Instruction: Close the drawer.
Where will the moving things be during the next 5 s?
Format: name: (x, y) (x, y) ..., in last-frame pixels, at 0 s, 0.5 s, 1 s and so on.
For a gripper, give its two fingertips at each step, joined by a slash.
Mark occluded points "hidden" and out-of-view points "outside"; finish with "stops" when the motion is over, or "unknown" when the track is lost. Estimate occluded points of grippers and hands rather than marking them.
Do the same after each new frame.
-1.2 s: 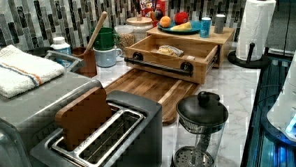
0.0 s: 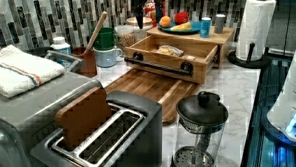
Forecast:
wooden drawer with black handle: (171, 59) (171, 59) (171, 59) (171, 59) (171, 59) (172, 58) (173, 57) (179, 52) (182, 49) (185, 46) (187, 45)
black robot gripper: (140, 29)/(142, 28) (137, 37)/(140, 35) (137, 52)/(140, 50) (145, 72)/(147, 71) (148, 79)/(150, 78) (146, 75)/(147, 74) (148, 73)/(149, 72) (155, 67)/(157, 66) (160, 63)/(161, 62) (165, 59)/(166, 58) (167, 57)/(169, 56)

